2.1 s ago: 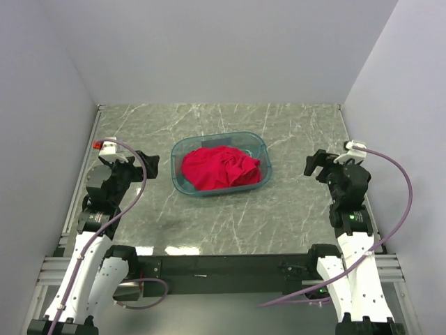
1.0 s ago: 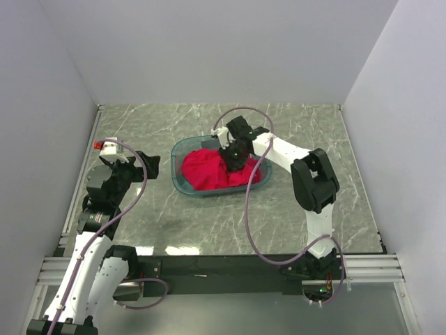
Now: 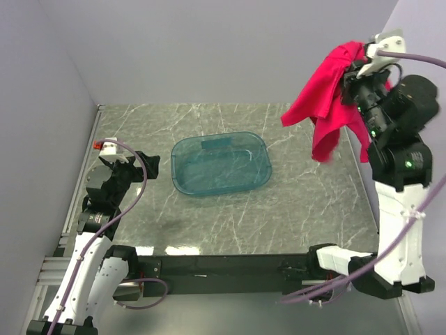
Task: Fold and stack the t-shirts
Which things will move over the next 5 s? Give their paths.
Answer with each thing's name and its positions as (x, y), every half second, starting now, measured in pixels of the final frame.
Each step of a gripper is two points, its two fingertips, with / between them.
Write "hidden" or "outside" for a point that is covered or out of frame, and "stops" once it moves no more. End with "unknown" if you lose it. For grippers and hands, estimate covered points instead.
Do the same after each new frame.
red t-shirt: (334, 101) (299, 142) (302, 177) (302, 177) (301, 177) (300, 177) (300, 177) (299, 177) (297, 177) (267, 165) (232, 153)
teal plastic bin: (221, 164) (221, 164) (221, 164) (221, 164) (177, 147) (137, 136) (115, 134) stops
robot's left gripper: (136, 157)/(158, 156) (136, 157)/(158, 156) (138, 158)/(160, 156) (157, 181)/(174, 172) (171, 170)/(173, 169) (114, 178)/(115, 176) (106, 178)/(108, 166) (108, 162)/(121, 143) (130, 169)/(149, 161) stops
robot's right gripper: (339, 65)/(339, 65) (316, 123)/(316, 123) (298, 143)/(319, 139) (279, 174)/(291, 164) (280, 175)/(291, 164) (282, 175)/(292, 164) (284, 174)/(294, 164) (288, 173)/(301, 166) (284, 177)/(297, 176) (273, 149)/(273, 149) (241, 139)/(241, 139)

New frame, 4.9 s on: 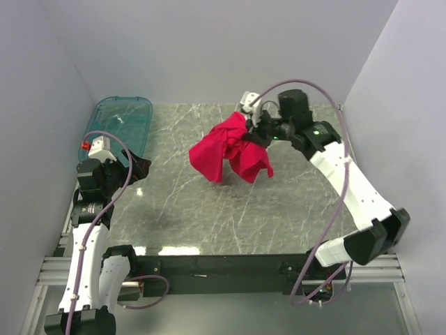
red t-shirt: (231, 149) (239, 174) (239, 174) (239, 174) (242, 167) (244, 149) (238, 147) (239, 138) (240, 124) (239, 127) (237, 138)
robot's left gripper: (129, 168)/(149, 161) (130, 168)/(150, 162) (173, 173)/(189, 174) (202, 184)/(218, 184) (215, 182)/(215, 182) (165, 130)/(165, 130) (159, 118)/(159, 118) (158, 114)/(158, 114) (148, 81)/(148, 81) (154, 82)/(154, 82) (160, 98)/(160, 98)
robot's right gripper: (243, 136)/(243, 135) (248, 152)/(260, 135) (275, 170)/(290, 162) (247, 185)/(256, 179) (250, 178)/(250, 178) (315, 132)/(315, 132) (318, 132)/(318, 132) (323, 115)/(323, 115) (335, 85)/(335, 85) (329, 84)/(329, 84) (315, 114)/(315, 114)

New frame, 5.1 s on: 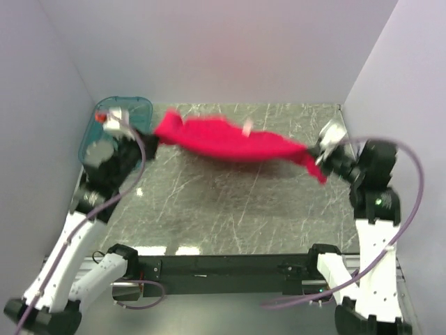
red t-shirt: (237, 142) (237, 185) (236, 177) (239, 142) (295, 127) (244, 176) (209, 195) (207, 195) (207, 195) (221, 185) (239, 172)
robot's left gripper: (162, 133)/(162, 133) (186, 212)/(186, 212) (189, 219)/(189, 219) (178, 123)/(178, 123) (186, 101)/(186, 101) (186, 189)/(186, 189) (176, 199)/(191, 194) (163, 176)/(183, 172) (152, 171)/(172, 168) (152, 174)/(171, 171) (150, 175)/(169, 172)
robot's right gripper: (306, 148)/(306, 148) (294, 209)/(294, 209) (292, 218)/(292, 218) (312, 130)/(312, 130) (379, 45)/(379, 45) (243, 91)/(243, 91) (240, 145)/(251, 132) (266, 178)/(276, 171) (267, 187)/(275, 181) (275, 187)/(275, 187) (309, 117)/(322, 113)

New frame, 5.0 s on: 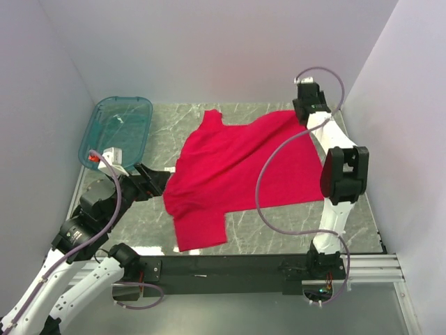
red t-shirt: (240, 171) (242, 172) (243, 173) (244, 173) (244, 173) (245, 173) (246, 174) (252, 177) (254, 177) (254, 177) (250, 174)
robot's left gripper: (150, 175)/(169, 172) (167, 173)/(188, 168) (180, 148)/(192, 143) (197, 147)/(199, 147) (204, 164)/(220, 169) (187, 147)/(199, 144) (203, 146)/(203, 146) (239, 177)/(254, 184) (200, 155)/(210, 152) (211, 155)/(217, 152) (205, 122)/(205, 122)
robot's right gripper: (309, 120)/(324, 115) (285, 182)/(293, 173) (272, 186)/(279, 177) (271, 186)/(278, 177) (273, 185)/(280, 176) (274, 186)/(280, 178) (274, 187)/(280, 179) (274, 189)/(280, 181) (274, 191)/(280, 183) stops

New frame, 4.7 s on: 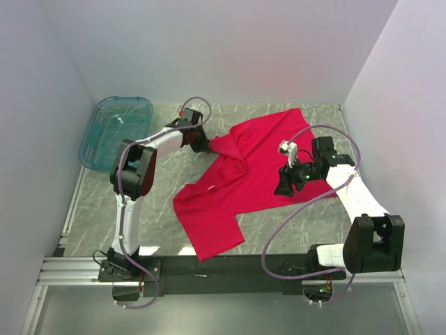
red t-shirt: (254, 177) (248, 172) (247, 171) (247, 171) (247, 171) (239, 171) (238, 171) (238, 171) (239, 174) (240, 191) (240, 200)
robot's left gripper: (211, 148)/(211, 148) (178, 80)/(199, 72) (172, 133)/(190, 129) (180, 181)/(194, 173) (193, 171)/(204, 164) (171, 154)/(174, 152) (168, 152)/(181, 148) (167, 223)/(180, 214) (180, 210)/(180, 210) (173, 223)/(173, 223) (164, 230)/(174, 223)
robot's right gripper: (274, 192)/(280, 185) (274, 193)/(280, 185) (276, 191)/(283, 183) (281, 189)/(289, 181) (282, 190)/(289, 182) (282, 190)/(290, 182) (283, 212)/(285, 200) (267, 212)/(267, 200) (266, 207)/(266, 207) (264, 240)/(264, 240) (270, 255)/(263, 241)

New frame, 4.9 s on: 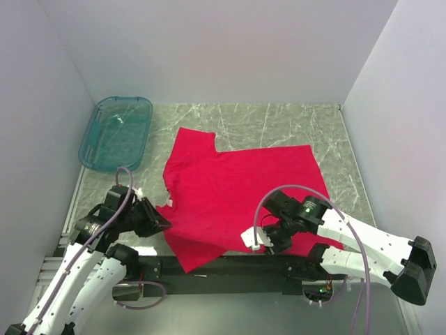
red t-shirt: (240, 200) (240, 202) (240, 203) (240, 203) (240, 203) (240, 203) (240, 203) (240, 203) (240, 203) (239, 205) (238, 208)
robot's left gripper: (167, 227)/(171, 223) (165, 197)/(180, 189) (175, 129)/(186, 125) (176, 131)/(184, 130) (179, 130)/(184, 130) (183, 131)/(183, 131) (183, 131)/(183, 131) (183, 131)/(183, 131) (183, 131)/(183, 131) (181, 119)/(181, 119) (136, 33)/(136, 33)
robot's right gripper: (270, 254)/(265, 246) (278, 182)/(288, 171) (296, 150)/(305, 149) (290, 151)/(297, 151) (294, 152)/(301, 152) (305, 147)/(312, 148) (309, 146)/(314, 148) (307, 147)/(312, 149) (307, 148)/(307, 148) (309, 142)/(309, 142) (374, 63)/(374, 63)

